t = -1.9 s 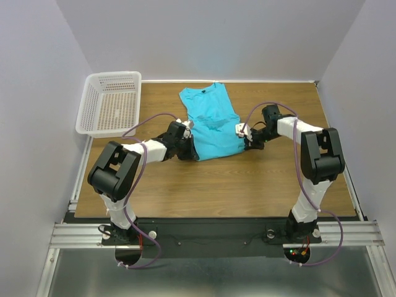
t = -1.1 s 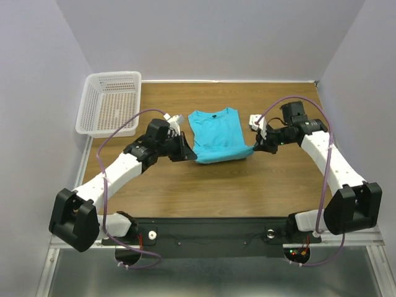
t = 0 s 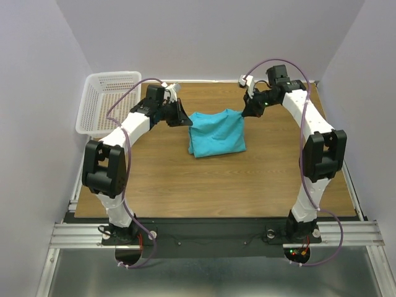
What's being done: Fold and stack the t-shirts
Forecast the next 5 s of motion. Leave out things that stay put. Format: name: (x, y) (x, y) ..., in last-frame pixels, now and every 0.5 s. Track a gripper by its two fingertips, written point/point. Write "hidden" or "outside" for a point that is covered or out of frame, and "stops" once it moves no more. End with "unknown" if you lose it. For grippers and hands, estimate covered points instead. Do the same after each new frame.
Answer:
turquoise t-shirt: (217, 134) (216, 131) (215, 129) (215, 128) (215, 127) (215, 126) (215, 126) (215, 126) (217, 125) stops
left gripper: (192, 125)/(192, 123) (191, 118)/(191, 116) (192, 113)/(192, 111) (189, 108)/(190, 106) (186, 104)/(189, 101) (185, 103)/(189, 100) (188, 107)/(190, 104) (190, 111)/(192, 109) (191, 110)/(193, 107) (195, 110)/(199, 107) (202, 111)/(206, 108)
right gripper: (242, 116)/(242, 113) (240, 113)/(240, 111) (240, 112)/(239, 109) (240, 111)/(239, 108) (241, 110)/(238, 107) (241, 109)/(238, 106) (239, 110)/(237, 107) (238, 111)/(236, 109) (240, 111)/(238, 109) (243, 115)/(239, 112) (239, 126)/(234, 123)

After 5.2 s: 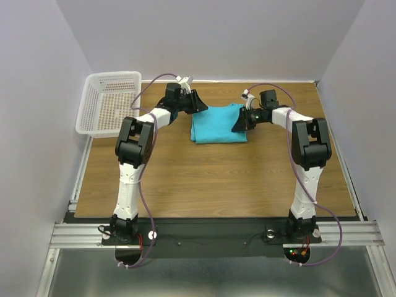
turquoise t-shirt: (218, 124) (223, 127) (225, 129) (225, 129) (225, 129) (225, 129) (225, 131) (225, 131) (225, 131) (224, 131) (230, 129)
left gripper: (204, 111)/(208, 108) (204, 109)/(207, 106) (197, 99)/(202, 94) (196, 100)/(202, 93) (206, 121)/(211, 116) (209, 121)/(214, 118) (209, 119)/(213, 116) (207, 112)/(212, 107) (185, 99)/(190, 88) (162, 126)/(167, 111) (157, 142)/(163, 126)
right gripper: (236, 132)/(231, 130) (239, 140)/(235, 138) (248, 133)/(244, 131) (253, 134)/(249, 132) (252, 142)/(249, 141) (251, 144)/(248, 142) (252, 151)/(249, 150) (256, 123)/(252, 121) (258, 123)/(245, 122) (251, 128)/(240, 127) (252, 129)/(250, 128)

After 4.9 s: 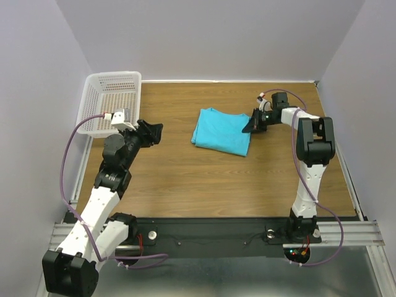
turquoise t-shirt: (222, 132) (264, 116) (278, 110) (278, 110) (278, 110) (284, 111) (302, 112) (305, 110) stops
left gripper: (157, 142)/(163, 126) (157, 142)/(163, 126) (160, 145)/(165, 129) (159, 145)/(164, 129) (159, 148)/(164, 131) (160, 149)/(165, 133) (161, 151)/(167, 135) (161, 151)/(167, 135) (163, 149)/(169, 133) (159, 147)/(163, 132) (154, 145)/(155, 130)
right gripper: (244, 132)/(242, 131) (285, 115)/(282, 114) (307, 105)/(296, 106) (295, 112)/(285, 106) (270, 127)/(259, 116) (277, 124)/(269, 115) (297, 123)/(289, 114) (299, 122)/(289, 110) (294, 127)/(286, 121) (300, 132)/(291, 129) (309, 138)/(298, 134)

